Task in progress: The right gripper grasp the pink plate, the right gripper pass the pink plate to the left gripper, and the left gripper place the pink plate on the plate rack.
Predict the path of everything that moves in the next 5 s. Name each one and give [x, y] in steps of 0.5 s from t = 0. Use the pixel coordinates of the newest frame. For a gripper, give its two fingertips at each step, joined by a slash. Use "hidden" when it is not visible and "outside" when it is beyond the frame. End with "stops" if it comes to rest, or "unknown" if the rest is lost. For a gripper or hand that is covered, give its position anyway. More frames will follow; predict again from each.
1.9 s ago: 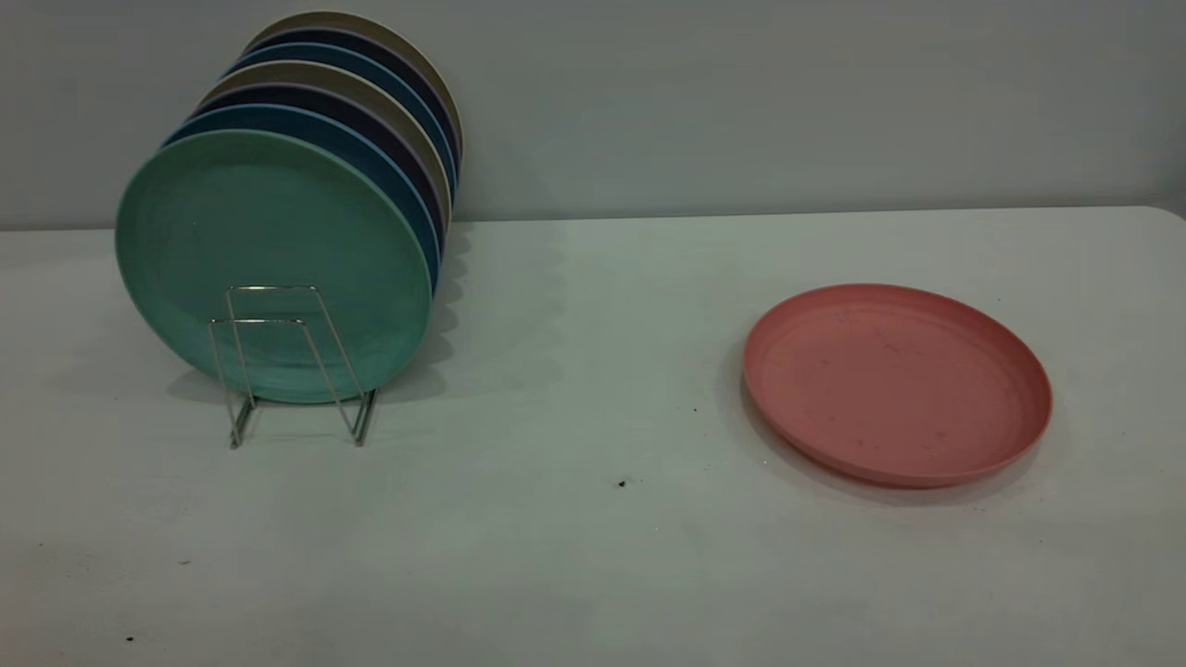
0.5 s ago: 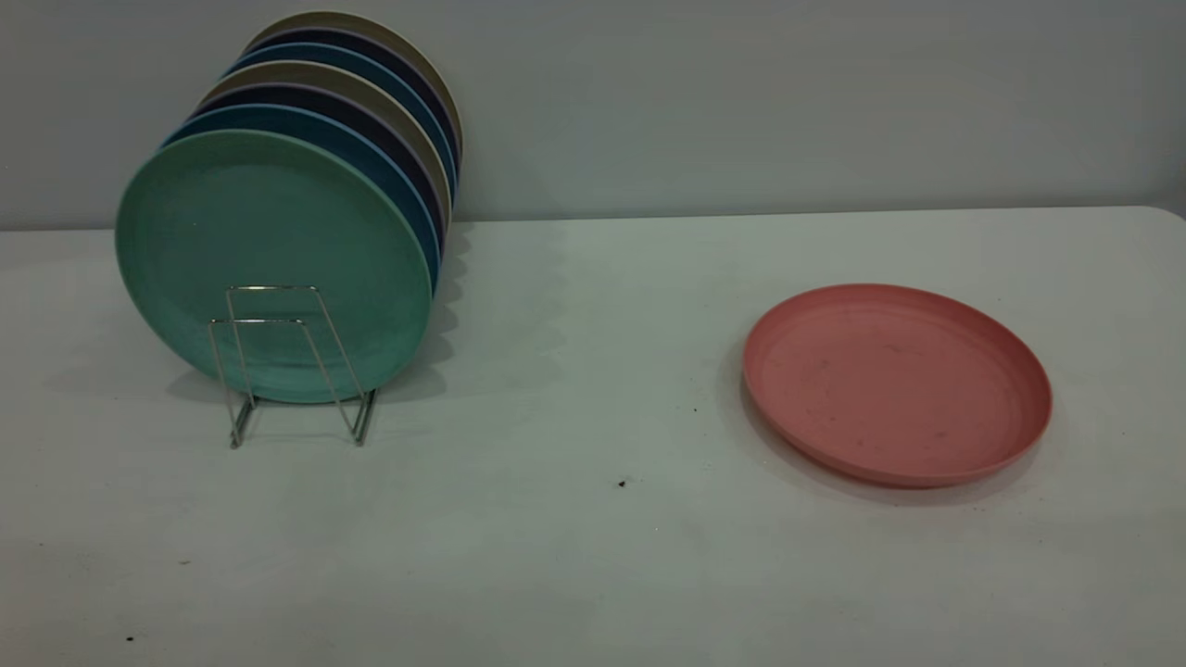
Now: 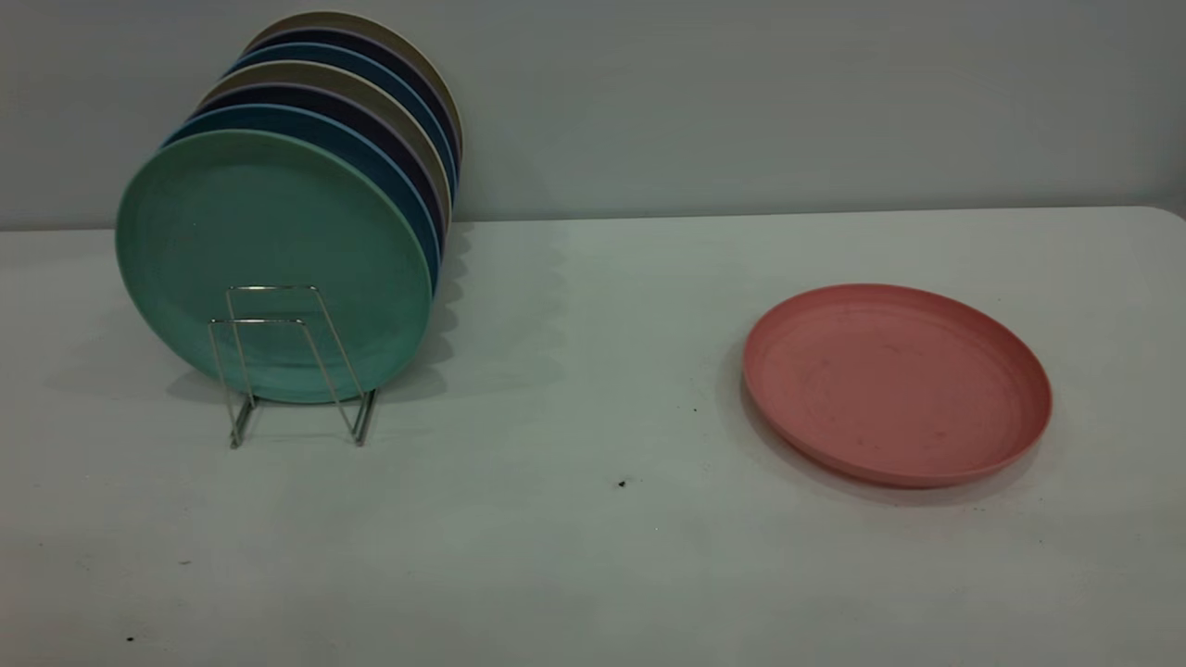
pink plate: [897, 384] [897, 384] [897, 384] [897, 384] [897, 384] [891, 380] [841, 355] [768, 328] [706, 317] [701, 305] [699, 299]
robot's left gripper: outside outside outside [267, 137]/[332, 120] [514, 241]/[580, 229] [533, 274]/[599, 265] [527, 256]/[595, 248] [522, 237]/[591, 228] [547, 274]/[611, 254] [570, 268]/[579, 265] [577, 272]/[581, 270]
robot's right gripper: outside outside [1184, 313]/outside [1026, 289]/[1085, 318] [1043, 336]/[1091, 368] [1005, 396]/[1044, 425] [981, 415]/[982, 417] [887, 358]/[888, 359] [815, 342]/[815, 343] [805, 321]/[808, 325] [814, 126]/[832, 168]

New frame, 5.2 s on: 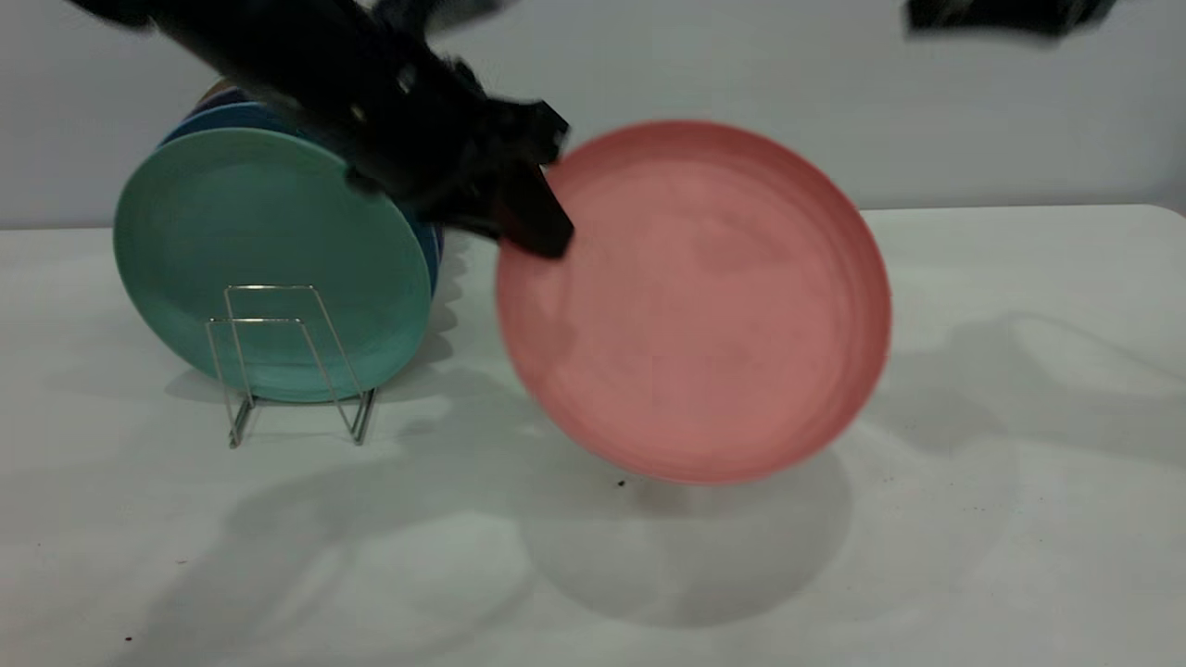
pink plate: [693, 302] [346, 139] [187, 133] [155, 111] [167, 127] [183, 121] [196, 127] [204, 148] [216, 169] [235, 202] [249, 239]
robot's left gripper: [557, 235]/[562, 235] outside outside outside outside outside outside [201, 1]/[200, 8] [203, 11]/[202, 17] [212, 30]/[209, 58] [211, 19]/[210, 73]

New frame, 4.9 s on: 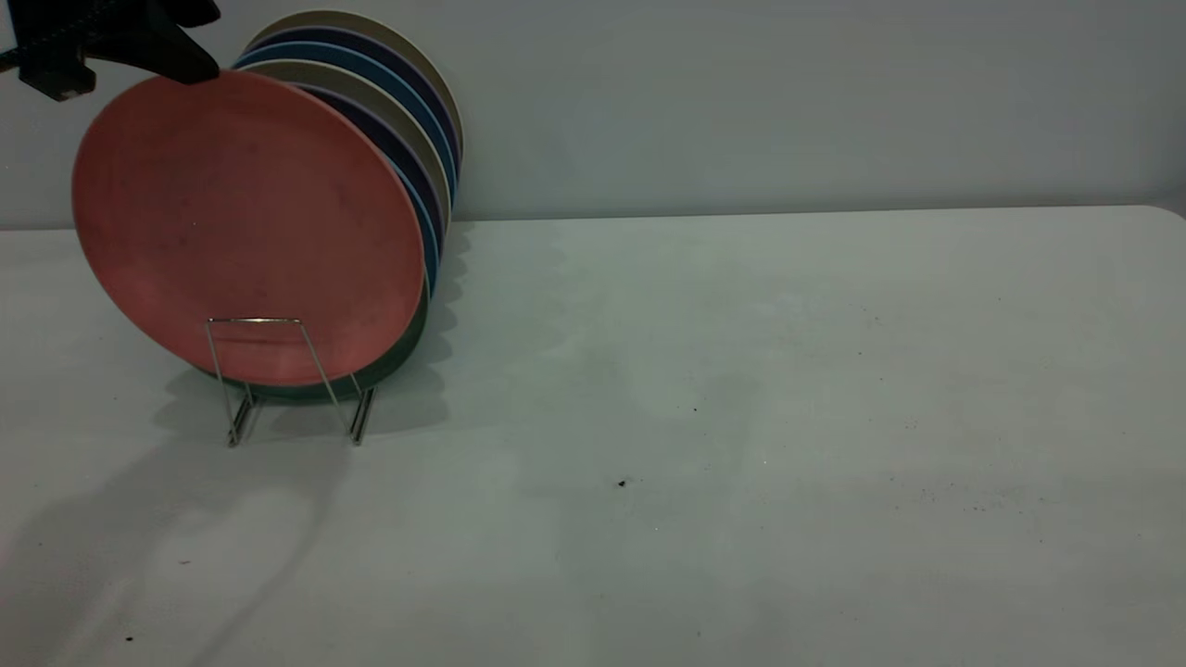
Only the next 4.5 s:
pink plate: [248, 228] [254, 296] stops
robot's left gripper: [212, 19]/[209, 73] [210, 18]/[211, 74] outside outside outside outside outside outside outside outside

